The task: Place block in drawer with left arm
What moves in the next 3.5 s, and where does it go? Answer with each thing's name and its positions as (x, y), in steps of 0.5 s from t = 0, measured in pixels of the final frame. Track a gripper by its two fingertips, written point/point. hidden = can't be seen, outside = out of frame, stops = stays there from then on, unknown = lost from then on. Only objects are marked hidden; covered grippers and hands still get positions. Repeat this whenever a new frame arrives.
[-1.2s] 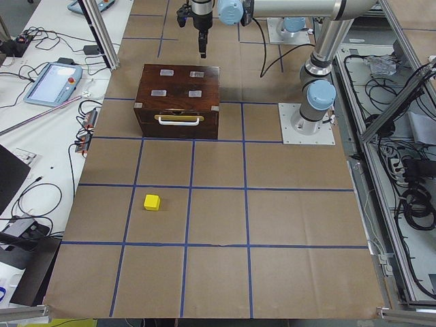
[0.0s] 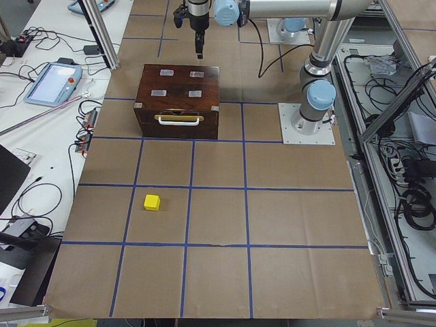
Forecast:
robot's left gripper: (201, 59)/(202, 46) (200, 59)/(201, 46) (191, 83)/(192, 68) (184, 126)/(185, 107) (177, 143)/(177, 122) (177, 143)/(177, 123) (178, 138)/(178, 118) (178, 139)/(178, 119)

